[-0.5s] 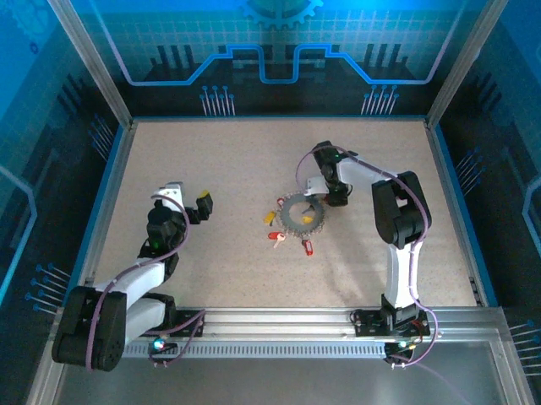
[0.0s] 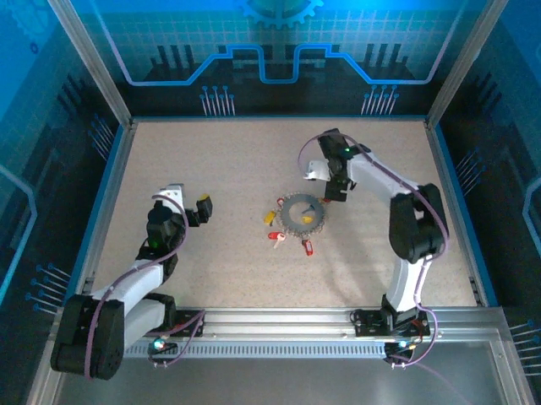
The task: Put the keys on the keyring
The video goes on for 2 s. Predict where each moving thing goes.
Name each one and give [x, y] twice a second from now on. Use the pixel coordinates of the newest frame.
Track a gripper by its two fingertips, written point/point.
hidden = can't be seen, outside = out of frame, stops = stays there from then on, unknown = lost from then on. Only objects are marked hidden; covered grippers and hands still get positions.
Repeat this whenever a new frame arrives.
robot's right gripper: [336, 194]/[340, 166] [321, 181]/[347, 160] [351, 197]/[381, 189] [351, 196]/[380, 190] [350, 190]/[379, 186]

